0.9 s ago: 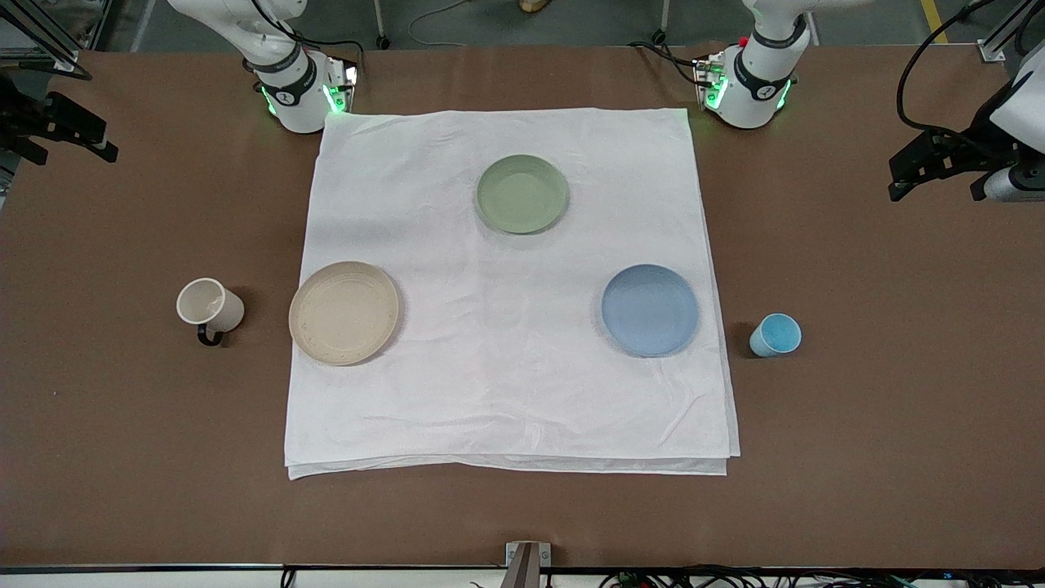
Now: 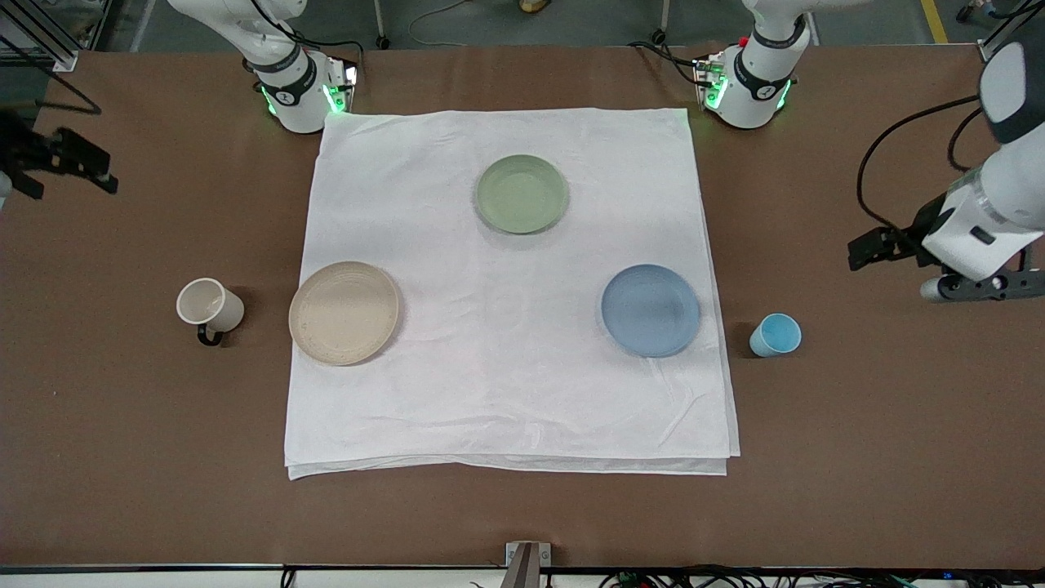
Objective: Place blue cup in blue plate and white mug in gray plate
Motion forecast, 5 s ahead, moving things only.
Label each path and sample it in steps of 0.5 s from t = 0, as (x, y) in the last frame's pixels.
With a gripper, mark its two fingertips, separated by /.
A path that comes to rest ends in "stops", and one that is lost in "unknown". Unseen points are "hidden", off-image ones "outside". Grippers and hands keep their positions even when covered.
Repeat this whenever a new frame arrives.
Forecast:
white mug with black handle: (211, 307) (211, 307) (211, 307) (216, 304) (270, 301) (325, 298) (346, 297) stops
blue cup: (776, 335) (776, 335) (775, 335) (767, 334) (718, 316) (669, 299) stops
robot's left gripper: (854, 264)/(916, 261) (786, 308)/(833, 303) (773, 330)/(800, 326) (782, 335)/(784, 335) (718, 304)/(720, 304) (664, 290)/(666, 290) (667, 306)/(695, 301) (758, 310)/(816, 294) (859, 268)/(931, 260) (899, 204)/(974, 200) (886, 193)/(958, 191)
robot's right gripper: (46, 194)/(114, 188) (111, 334)/(162, 334) (183, 333)/(220, 335) (202, 330)/(211, 330) (244, 324)/(252, 325) (329, 321)/(337, 323) (305, 312)/(339, 322) (155, 256)/(212, 259) (52, 215)/(116, 217) (40, 210)/(106, 211) (71, 180)/(134, 180)

